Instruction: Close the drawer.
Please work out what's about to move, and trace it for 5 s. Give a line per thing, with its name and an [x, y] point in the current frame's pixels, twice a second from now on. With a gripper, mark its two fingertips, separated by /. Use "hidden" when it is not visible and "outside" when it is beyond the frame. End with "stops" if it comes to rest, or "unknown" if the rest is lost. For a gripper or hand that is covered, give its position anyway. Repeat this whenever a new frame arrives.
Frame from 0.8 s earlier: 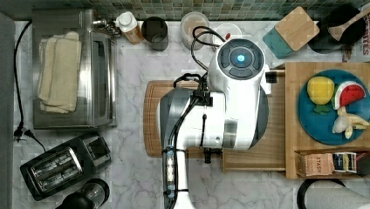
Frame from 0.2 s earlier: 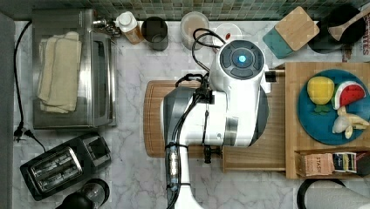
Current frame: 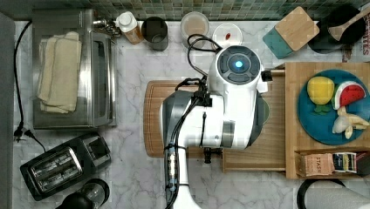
wooden drawer with black handle: [252, 120] [252, 120] [252, 120] [252, 120] [252, 120] [252, 120] [262, 120] [277, 120] [302, 120] [312, 120] [313, 120]
small green bowl: [254, 111] [254, 111] [254, 111] [254, 111] [254, 111] [254, 111] [264, 111] [279, 111] hidden hidden hidden
gripper: [219, 100]/[215, 97] [196, 104]/[191, 102] [178, 104]/[173, 104] [179, 108]/[174, 108] [186, 118]/[182, 118] [198, 124]/[194, 124] [211, 123]/[206, 124] [229, 121]/[224, 122] [257, 122]/[252, 123] [263, 121]/[259, 122] [265, 119]/[260, 120]

